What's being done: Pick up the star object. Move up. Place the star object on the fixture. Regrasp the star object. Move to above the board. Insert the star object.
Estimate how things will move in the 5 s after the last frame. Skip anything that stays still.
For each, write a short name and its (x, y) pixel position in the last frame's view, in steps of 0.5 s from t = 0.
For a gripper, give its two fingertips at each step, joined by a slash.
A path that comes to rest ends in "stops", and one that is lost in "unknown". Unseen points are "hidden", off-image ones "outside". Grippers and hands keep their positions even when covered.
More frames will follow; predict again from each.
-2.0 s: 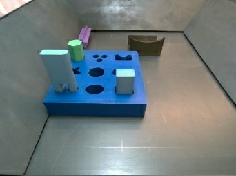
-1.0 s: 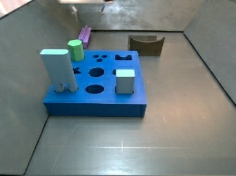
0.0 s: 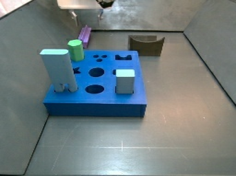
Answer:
purple star peg: (85, 36) (85, 36) (85, 36) (86, 36) (92, 37) (92, 37) (95, 37) (96, 34) (96, 29) (95, 24) (95, 18)
gripper: (99, 26)/(80, 26) (103, 31)/(84, 31) (99, 35)/(81, 35) (100, 35)/(82, 35) (107, 38)/(89, 38) (107, 39)/(89, 38) (102, 38)/(94, 38) (102, 37)/(94, 37) (102, 34)/(94, 34) (101, 27)/(93, 27) (102, 20)/(93, 20)

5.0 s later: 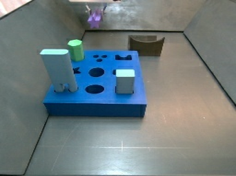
purple star peg: (95, 18) (94, 10) (93, 1) (96, 1) (103, 1) (111, 1) (121, 2) (130, 2) (138, 2) (145, 2) (148, 7)
gripper: (102, 20)/(93, 20) (101, 12)/(92, 12) (100, 3)/(91, 3) outside outside outside (128, 0)/(116, 1) (137, 4)/(126, 5) (145, 4)/(133, 5) (152, 4)/(140, 5) (155, 11)/(143, 11)

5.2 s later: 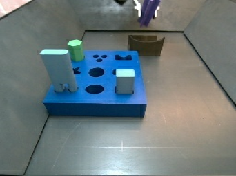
purple star peg: (149, 10) (149, 23) (149, 33) (148, 35) stops
gripper: (154, 17)/(143, 17) (153, 34)/(143, 34) (153, 41)/(143, 41) (160, 35)/(138, 35) (164, 20)/(140, 19) (170, 6)/(143, 4) outside outside outside outside outside

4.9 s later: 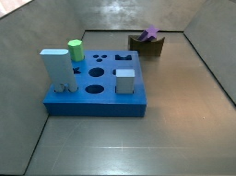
purple star peg: (148, 35) (148, 35) (148, 35) (148, 35) (148, 34) (147, 28) (145, 15) (142, 3) hidden hidden (120, 1)
gripper: outside outside (167, 2)/(140, 0) (163, 20)/(138, 19) (161, 34)/(138, 33) (154, 30)/(143, 29) (153, 15)/(142, 14) outside outside outside outside

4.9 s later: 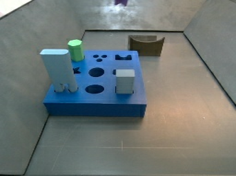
purple star peg: (121, 1) (116, 3) (115, 6) (106, 12) (92, 22) (83, 33) (70, 36) (65, 41) (66, 42) (63, 42) (63, 42)
gripper: outside outside outside outside (102, 7)/(85, 4) (92, 21)/(76, 19) (78, 22)/(63, 20) (71, 29)/(58, 25) (72, 30)/(59, 27) (68, 30)/(56, 27) (70, 30)/(58, 27)

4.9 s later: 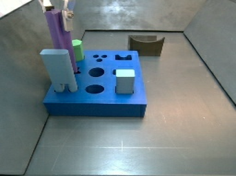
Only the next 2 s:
purple star peg: (62, 42) (67, 43) (68, 44) (69, 52) (69, 58)
gripper: (69, 30)/(57, 27) (75, 31)/(63, 28) (74, 31)/(63, 28) (75, 42)/(65, 38) (76, 51)/(66, 46)

